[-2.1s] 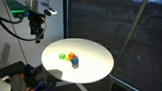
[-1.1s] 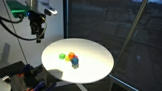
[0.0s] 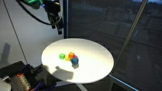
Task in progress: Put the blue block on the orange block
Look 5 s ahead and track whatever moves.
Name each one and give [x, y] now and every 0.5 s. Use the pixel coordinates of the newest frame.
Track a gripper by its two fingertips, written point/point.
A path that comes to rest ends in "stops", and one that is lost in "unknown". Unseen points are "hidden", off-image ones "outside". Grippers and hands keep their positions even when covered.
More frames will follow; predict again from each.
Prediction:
gripper: [60, 35]/[54, 29] [70, 34]/[64, 29] [74, 42]/[69, 37] [77, 47]/[72, 42] [78, 51]/[72, 46] [79, 51]/[72, 48] [79, 52]/[72, 48] [79, 52]/[72, 48] [79, 52]/[72, 48] [81, 54]/[74, 50] [79, 55]/[72, 51]

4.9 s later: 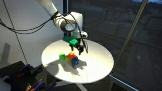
blue block: [75, 61] [75, 61] [75, 61] [75, 61] [75, 61] [75, 61] [75, 61] [75, 61] [76, 60] [77, 59] [78, 55]
gripper: [79, 55]/[73, 51] [79, 56]/[72, 53] [80, 58]/[73, 54] [80, 59]/[73, 56] [79, 60]/[73, 56] [79, 61]/[73, 57] [79, 62]/[73, 58] [79, 62]/[74, 59] [78, 62]/[75, 60] [80, 60]/[76, 58] [82, 55]/[79, 53]

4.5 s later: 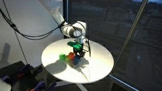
blue block: [77, 59] [78, 55] [78, 51] [77, 47] [74, 45] [72, 45] [70, 47] [70, 48] [70, 49] [71, 49] [73, 49]
gripper: [80, 60]/[76, 58] [82, 55]/[79, 53] [81, 51]/[78, 49] [80, 47]/[77, 46] [77, 45]/[73, 44] [74, 45]/[70, 44] [73, 47]/[69, 46] [73, 49]/[69, 47] [73, 49]/[69, 48] [74, 49]/[70, 48] [76, 48]/[73, 48]

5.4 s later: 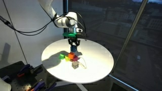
blue block: [74, 49] [73, 49] [73, 49] [72, 50] [72, 51] stops
gripper: [76, 49]/[73, 48] [76, 49]/[72, 49] [75, 50]/[72, 49] [75, 50]/[71, 49] [75, 51]/[71, 50] [76, 50]/[70, 49] [77, 50]/[70, 49] [77, 48]/[70, 46] [77, 45]/[70, 44] [74, 45]/[67, 43] [71, 44]/[65, 41]

